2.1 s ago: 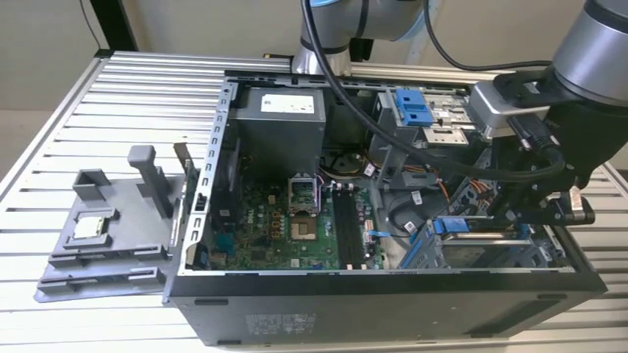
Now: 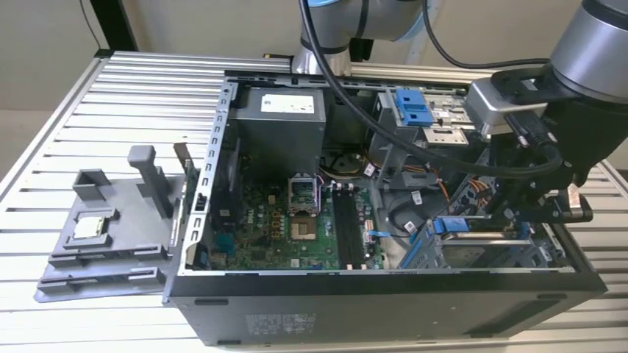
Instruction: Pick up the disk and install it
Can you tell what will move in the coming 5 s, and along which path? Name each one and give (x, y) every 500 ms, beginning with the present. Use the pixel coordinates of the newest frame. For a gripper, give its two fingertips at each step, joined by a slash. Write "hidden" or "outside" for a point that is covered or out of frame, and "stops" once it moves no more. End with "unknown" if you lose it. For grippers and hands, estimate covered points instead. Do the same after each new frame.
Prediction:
gripper: (504, 215)/(504, 215) (504, 215)/(504, 215) (504, 215)/(504, 215) (504, 215)/(504, 215) (504, 216)/(504, 216) (502, 217)/(502, 217) (502, 219)/(502, 219) (500, 222)/(500, 222) (500, 223)/(500, 223) (500, 223)/(500, 223) (490, 185)/(526, 246)

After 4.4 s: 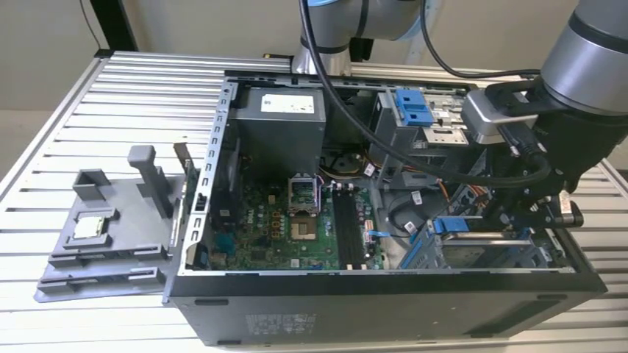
black cable: (471, 203) (472, 202) (478, 191) (486, 174) (488, 172) (491, 170) stops
gripper: (500, 223)/(500, 223) (488, 187)/(523, 248) (497, 175)/(536, 237) (518, 202)/(518, 202) stops

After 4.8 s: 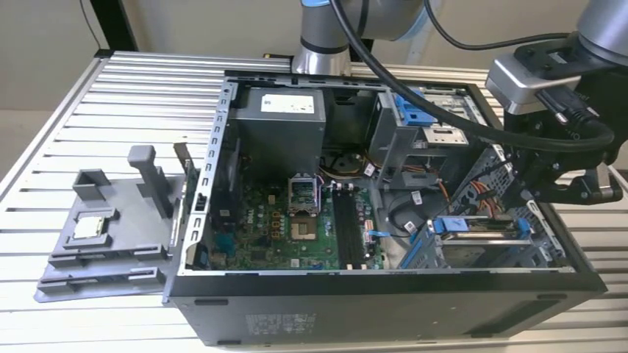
gripper: (520, 200)/(520, 200) (503, 164)/(550, 225) (502, 164)/(552, 224) (502, 163)/(556, 222) (508, 162)/(567, 219) (514, 160)/(579, 215) (514, 161)/(584, 212) (516, 163)/(591, 211) (518, 169)/(599, 214) (517, 171)/(602, 213) (514, 171)/(601, 209)

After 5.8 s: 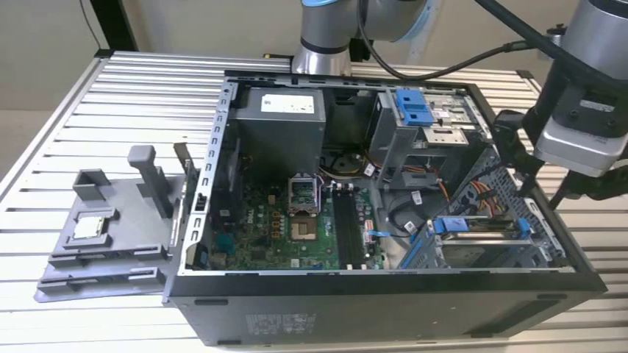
gripper: (507, 173)/(595, 203) (504, 171)/(591, 197) (506, 171)/(595, 194) (507, 175)/(598, 195) (506, 175)/(597, 193) (505, 177)/(597, 193) (503, 175)/(594, 189) (497, 170)/(586, 182) (496, 170)/(583, 179) stops

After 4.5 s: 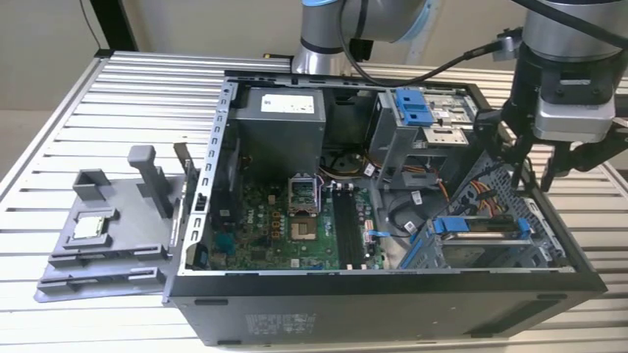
black cable: (498, 166) (498, 166) (498, 166) (498, 166) (498, 166) (498, 166) (496, 153) (494, 137) stops

